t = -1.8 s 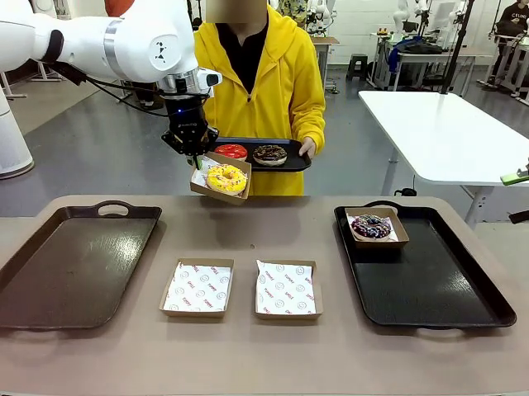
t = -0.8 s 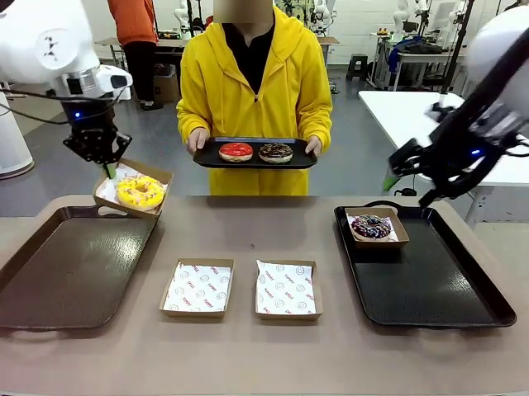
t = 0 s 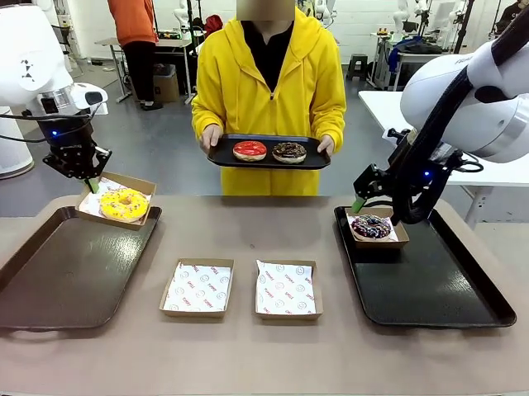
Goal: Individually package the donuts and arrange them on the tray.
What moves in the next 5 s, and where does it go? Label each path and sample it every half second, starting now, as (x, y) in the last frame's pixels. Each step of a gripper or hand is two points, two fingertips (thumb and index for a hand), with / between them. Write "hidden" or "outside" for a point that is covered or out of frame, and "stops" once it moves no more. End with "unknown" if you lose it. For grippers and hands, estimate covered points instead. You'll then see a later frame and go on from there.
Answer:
yellow sprinkled donut: (124, 205) (123, 206) (114, 216) (105, 225) (106, 228) (107, 229) (111, 230) (117, 229) (122, 228) (124, 229) (125, 232)
paper-lined cardboard box: (117, 200) (116, 202) (107, 211) (99, 220) (100, 223) (100, 224) (104, 225) (111, 225) (116, 224) (118, 225) (118, 229)
robot's left gripper: (93, 190)/(92, 190) (93, 190)/(93, 190) (85, 200)/(85, 200) (77, 208)/(77, 208) (78, 211)/(78, 211) (79, 211)/(78, 211) (84, 214)/(84, 214) (89, 213)/(89, 213) (97, 213)/(96, 213) (99, 214)/(95, 214) (105, 214)/(92, 214)
robot's right gripper: (392, 223)/(356, 211) (392, 222)/(356, 210) (374, 237)/(334, 232) (360, 268)/(319, 265) (339, 276)/(297, 274) (340, 276)/(299, 273) (341, 280)/(299, 277) (340, 287)/(300, 284) (338, 288)/(298, 284) (331, 290)/(304, 287) (325, 290)/(308, 289)

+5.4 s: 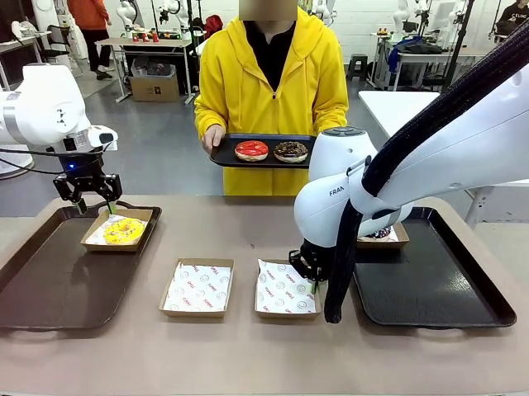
paper-lined cardboard box: (287, 289) (287, 289) (285, 260) (288, 199) (283, 193) stops
chocolate sprinkled donut: (291, 152) (291, 152) (290, 152) (289, 150) (287, 149) (284, 148) (282, 137) (282, 154) (283, 179) (281, 186) (282, 187)
red glazed donut: (251, 150) (251, 150) (251, 150) (250, 149) (248, 149) (246, 148) (248, 151) (248, 154) (249, 157) (244, 157) (237, 156)
small black serving tray: (271, 151) (271, 151) (271, 151) (270, 150) (268, 149) (265, 149) (267, 151) (268, 153) (269, 155) (264, 156) (256, 156)
hand on the left: (215, 145)/(210, 153) (215, 145)/(210, 153) (216, 145)/(211, 153) (215, 143)/(209, 153) (253, 123)/(244, 132) (274, 153)/(293, 143) (271, 142)/(293, 136) (281, 153)/(293, 157) (293, 171)/(292, 184) (249, 160)/(244, 174) (200, 147)/(194, 157)
robot's left gripper: (113, 210)/(81, 211) (115, 208)/(82, 209) (104, 190)/(73, 203) (44, 171)/(29, 202) outside outside stops
robot's right gripper: (318, 291)/(314, 290) (316, 290)/(315, 290) (316, 264)/(315, 263) (323, 200)/(323, 199) (315, 190)/(314, 190) (309, 187)/(308, 187) stops

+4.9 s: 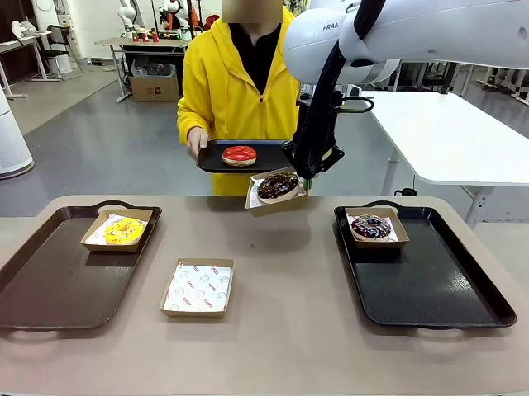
paper-lined cardboard box: (278, 191) (297, 191) (396, 198) (409, 229) (410, 236) (410, 236) (410, 236) (410, 237) (412, 258) (407, 270) (402, 273)
chocolate sprinkled donut: (279, 187) (293, 188) (389, 196) (402, 226) (402, 233) (402, 233) (402, 233) (402, 234) (404, 255) (400, 267) (395, 271)
red glazed donut: (239, 156) (227, 155) (227, 156) (232, 156) (245, 155) (249, 153) stops
small black serving tray: (259, 156) (247, 155) (246, 156) (252, 156) (264, 155) (269, 154) stops
hand on the left: (203, 147)/(197, 158) (191, 149)/(185, 157) (189, 151)/(184, 158) (196, 150)/(190, 157) (208, 148)/(203, 155) (213, 146)/(207, 153) stops
hand on the right: outside (299, 151)/(308, 158) (298, 152)/(307, 158) (306, 153)/(314, 159) (321, 152)/(326, 159) (327, 153)/(331, 158) stops
robot's left gripper: outside outside (59, 173)/(33, 204) (136, 212)/(99, 229) (164, 246)/(124, 252) (181, 273)/(140, 273) (181, 272)/(141, 272) (181, 272)/(141, 272) (183, 275)/(142, 275) (182, 285)/(142, 284) (183, 286)/(143, 285)
robot's right gripper: (308, 187)/(307, 187) (326, 184)/(325, 184) (420, 187)/(419, 187) (436, 219)/(436, 219) (437, 230)/(436, 230) (437, 230)/(436, 230) (437, 230)/(436, 230) (437, 231)/(436, 231) (439, 252)/(438, 252) (436, 265)/(435, 265) (427, 272)/(426, 272)

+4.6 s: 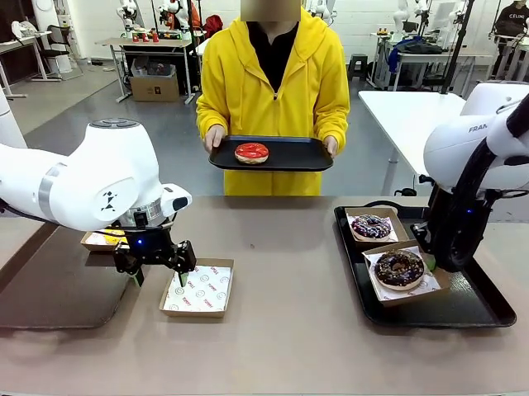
paper-lined cardboard box: (406, 272) (401, 273) (396, 275) (394, 277) stops
paper-lined cardboard box: (198, 288) (198, 288) (198, 288) (198, 288) (198, 288) (195, 287) (198, 286) (193, 248) (196, 202) (200, 191) (202, 193)
chocolate sprinkled donut: (399, 270) (394, 271) (389, 273) (388, 275) stops
hand on the left: (216, 146)/(211, 153) (215, 146)/(210, 154) (215, 147)/(210, 154) (215, 147)/(209, 154) (215, 147)/(210, 154) (215, 147)/(209, 154) (214, 146)/(209, 153) (213, 144)/(208, 153) (218, 133)/(209, 142) (228, 131)/(233, 136) (235, 152)/(261, 148)
hand on the right: (330, 152)/(333, 158) (330, 152)/(333, 158) (330, 152)/(333, 158) (329, 152)/(332, 158) (330, 152)/(333, 158) (329, 152)/(332, 158) (322, 151)/(330, 158) (322, 150)/(329, 157) stops
robot's left gripper: (182, 285)/(142, 284) (183, 286)/(143, 285) (185, 286)/(145, 285) (170, 288)/(166, 288) (175, 287)/(161, 287) (169, 287)/(168, 287) (170, 285)/(170, 285) (164, 244)/(163, 244) (166, 190)/(166, 190) (173, 186)/(173, 186) (174, 188)/(173, 188)
robot's right gripper: (434, 267)/(433, 267) (425, 272)/(424, 272) (422, 272)/(421, 272) (438, 271)/(406, 267) (440, 270)/(401, 265) (442, 270)/(401, 266) (440, 267)/(399, 261) (477, 235)/(445, 212) outside outside outside

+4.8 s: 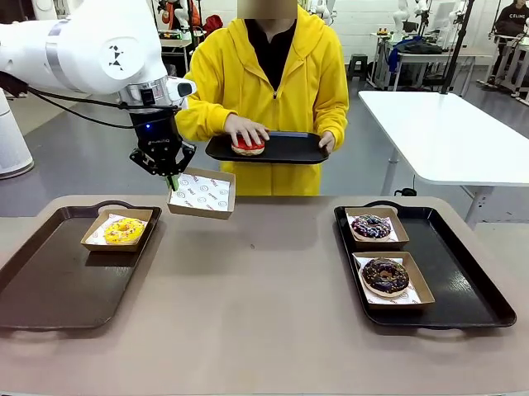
paper-lined cardboard box: (202, 193) (202, 194) (202, 194) (202, 195) (202, 196) (202, 196) (142, 217) (81, 238) (65, 245) (59, 248) (54, 260)
red glazed donut: (248, 145) (233, 161) (218, 177) (203, 193) (206, 195) (209, 197) (151, 219) (93, 240) (77, 248) (70, 252) (66, 263)
small black serving tray: (267, 147) (269, 149) (271, 151) (274, 153) (264, 154) (255, 156) (251, 155) (247, 154) (267, 149) (294, 143) (321, 134)
hand on the left: (236, 144)/(267, 139) (234, 163)/(251, 162) (231, 182)/(235, 186) (228, 200)/(219, 210) (212, 173)/(205, 181) (197, 146)/(191, 153) (193, 147)/(188, 154) (189, 148)/(184, 156) (214, 146)/(211, 155) (245, 144)/(245, 153) (285, 139)/(286, 147)
hand on the right: (320, 146)/(327, 153) (321, 147)/(329, 153) (322, 147)/(331, 154) (323, 148)/(332, 154) (316, 151)/(324, 157) (308, 153)/(317, 160) (304, 152)/(312, 159) (300, 151)/(308, 158) (318, 143)/(321, 148) (341, 133)/(338, 137) (355, 122)/(348, 125)
robot's left gripper: (174, 188)/(174, 188) (173, 188)/(173, 188) (174, 188)/(173, 188) (174, 188)/(173, 188) (174, 188)/(173, 188) (173, 188)/(173, 188) (124, 195)/(124, 195) (52, 223)/(52, 223) (22, 239)/(22, 239) (23, 239)/(23, 239) (22, 244)/(22, 244)

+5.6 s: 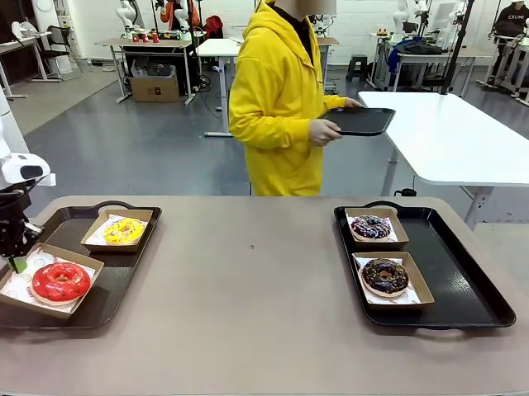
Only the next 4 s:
paper-lined cardboard box: (50, 280) (51, 283) (52, 290) stops
small black serving tray: (354, 120) (385, 121) (412, 128) (433, 138) (447, 145) (450, 149) stops
hand on the left: (341, 130)/(341, 136) (385, 131)/(390, 138) (419, 142)/(417, 147) (443, 152)/(444, 159) (458, 162)/(462, 170) (463, 163)/(471, 172) stops
hand on the right: (363, 107)/(355, 111) (370, 104)/(363, 109) (388, 113)/(382, 117) (409, 123)/(405, 126) (425, 127)/(417, 134) (428, 130)/(420, 138) stops
robot's left gripper: (18, 269)/(17, 269) (20, 273)/(20, 273) (29, 272)/(17, 271) (42, 269)/outside (40, 259)/outside (7, 192)/outside outside outside outside

